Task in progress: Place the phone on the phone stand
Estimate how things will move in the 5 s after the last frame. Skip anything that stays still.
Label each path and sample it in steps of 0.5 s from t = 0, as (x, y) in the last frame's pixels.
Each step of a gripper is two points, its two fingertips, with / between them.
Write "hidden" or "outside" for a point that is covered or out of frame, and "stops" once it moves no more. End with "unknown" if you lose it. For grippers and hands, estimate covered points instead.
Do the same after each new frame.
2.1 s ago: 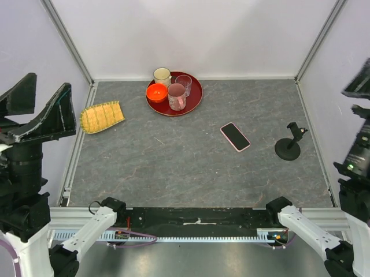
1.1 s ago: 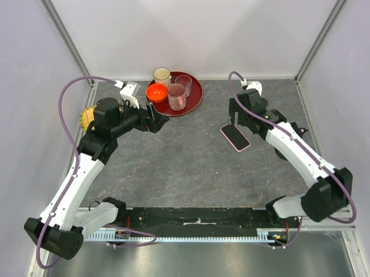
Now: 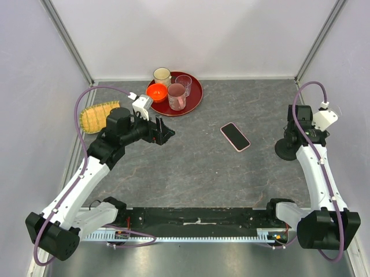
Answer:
black phone stand: (290, 143) (290, 143) (292, 143) (293, 143) (241, 118) (194, 152) (188, 153) stops
robot's left gripper: (160, 126)/(174, 132) (160, 126)/(174, 132) (160, 126)/(174, 132) (160, 126)/(174, 132) (155, 124)/(169, 128) (149, 122)/(164, 125) (151, 123)/(165, 126) (153, 124)/(166, 127) stops
robot's right gripper: (297, 131)/(309, 143) (297, 133)/(305, 142) (302, 138)/(303, 139) (303, 138)/(303, 138) (253, 115)/(253, 115) (205, 140)/(205, 140) (198, 141)/(198, 141) (209, 121)/(229, 116) (242, 101)/(258, 107) (231, 120)/(245, 124) (219, 137)/(235, 136)

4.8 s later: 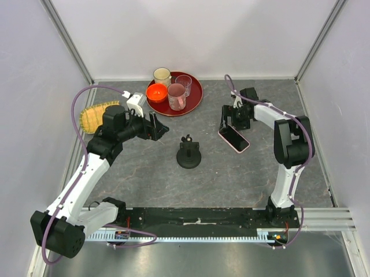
phone in pink case: (234, 139) (232, 147) (229, 151) (228, 152) (228, 152) (228, 152) (228, 152) (229, 152) (230, 151) (242, 122) (231, 109)
robot's left gripper: (155, 124)/(168, 128) (155, 125)/(168, 128) (155, 125)/(168, 128) (156, 125)/(169, 129) (156, 125)/(169, 129) (156, 125)/(169, 129) (156, 125)/(169, 129) (156, 125)/(169, 129) (156, 125)/(169, 129) (156, 125)/(169, 129) (184, 126)/(194, 135)
robot's right gripper: (221, 130)/(235, 130) (222, 142)/(238, 140) (221, 153)/(238, 154) (221, 145)/(239, 149) (222, 147)/(240, 150) (222, 146)/(240, 148) (221, 149)/(239, 151) (222, 151)/(237, 152) (222, 149)/(238, 150) (233, 121)/(249, 121) (225, 107)/(240, 107)

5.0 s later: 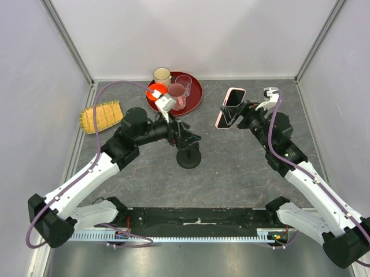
phone in pink case: (230, 108) (232, 112) (231, 113) (208, 112) (192, 127) (193, 137) (193, 141) (210, 126) (223, 123) (222, 127) (214, 133)
robot's left gripper: (190, 126)/(200, 135) (210, 120)/(222, 129) (219, 121)/(225, 125) (211, 125)/(211, 126) (183, 135)/(183, 135) (183, 147)/(183, 148) (184, 149)/(184, 149) (180, 132)/(185, 140) (178, 140)/(186, 145) (177, 143)/(184, 147) (179, 146)/(185, 149)
robot's right gripper: (224, 106)/(238, 107) (224, 110)/(237, 112) (223, 110)/(236, 113) (219, 111)/(235, 110) (206, 129)/(216, 116) (206, 135)/(208, 125) (199, 134)/(199, 131) (209, 124)/(210, 123) (231, 115)/(232, 115) (227, 122)/(228, 121) (217, 126)/(217, 125)

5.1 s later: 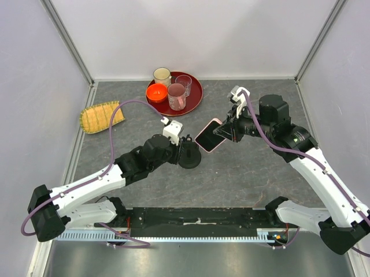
phone in pink case: (211, 135) (205, 147) (193, 157) (185, 159) (187, 157) (187, 157) (187, 160) (197, 155) (209, 144) (213, 135) (211, 134)
black phone stand: (188, 154) (188, 154) (188, 154) (192, 158) (193, 159) (193, 158) (192, 158) (193, 159) stops
robot's left gripper: (179, 147)/(184, 149) (180, 145)/(180, 145) (182, 147)/(182, 147) (183, 151)/(184, 151) (185, 153)/(185, 153) (183, 151)/(184, 152) (184, 152)/(184, 152) (180, 143)/(189, 155) (174, 143)/(183, 151) (178, 142)/(186, 149) (182, 143)/(187, 146)
robot's right gripper: (215, 130)/(215, 129) (206, 142)/(207, 140) (192, 153)/(192, 152) (185, 156)/(185, 155) (189, 154)/(188, 153) (188, 153)/(188, 151) (184, 158)/(184, 157) (199, 150)/(199, 149) (215, 137)/(216, 135) (216, 130)/(217, 129) (215, 129)/(216, 127)

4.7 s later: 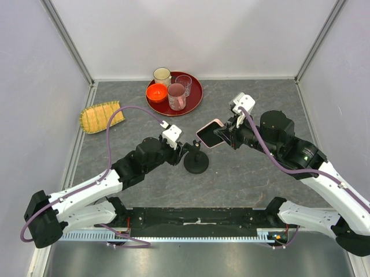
phone in pink case: (212, 133) (210, 134) (205, 149) (190, 162) (186, 164) (184, 163) (184, 161) (186, 161) (189, 159) (187, 153) (183, 153)
black phone stand: (195, 158) (195, 158) (196, 160) (197, 162) (197, 162) (197, 162) (197, 162) (197, 163) (195, 161) (188, 159) (186, 158)
robot's left gripper: (180, 143)/(187, 149) (185, 144)/(186, 145) (186, 146)/(186, 146) (189, 149)/(189, 149) (189, 149)/(189, 149) (189, 150)/(189, 150) (189, 150)/(189, 150) (189, 150)/(189, 150) (185, 148)/(185, 148) (177, 145)/(177, 145) (172, 145)/(172, 145)
robot's right gripper: (216, 129)/(217, 128) (214, 130)/(215, 129) (206, 145)/(207, 143) (191, 159)/(191, 157) (186, 161)/(185, 160) (186, 160)/(185, 159) (187, 158)/(186, 156) (192, 160)/(191, 159) (190, 155)/(190, 153) (193, 147)/(193, 146) (186, 145)/(188, 144)

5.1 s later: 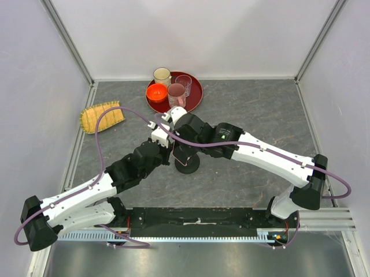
phone in pink case: (182, 153) (177, 155) (181, 152) (189, 144) (192, 144) (196, 144) (196, 144) (197, 143) (199, 145) (201, 146) (202, 147)
black phone stand: (186, 158) (182, 160) (185, 158) (193, 151) (194, 151) (195, 151) (195, 151) (195, 151) (197, 153) stops
robot's left gripper: (172, 146)/(172, 146) (168, 149)/(168, 149) (167, 148)/(167, 148) (159, 148)/(162, 149) (171, 145)/(182, 151) (179, 144)/(187, 151) (183, 145)/(187, 151) (186, 141)/(189, 146) (189, 143)/(191, 148) (192, 146)/(193, 152) (196, 147)/(197, 153)
robot's right gripper: (186, 145)/(187, 144) (181, 147)/(182, 146) (184, 142)/(186, 141) (194, 148)/(203, 142) (202, 143)/(211, 136) (205, 142)/(214, 133) (206, 141)/(212, 133) (207, 140)/(212, 133) (206, 141)/(211, 134) (205, 144)/(210, 137) (205, 146)/(210, 138)

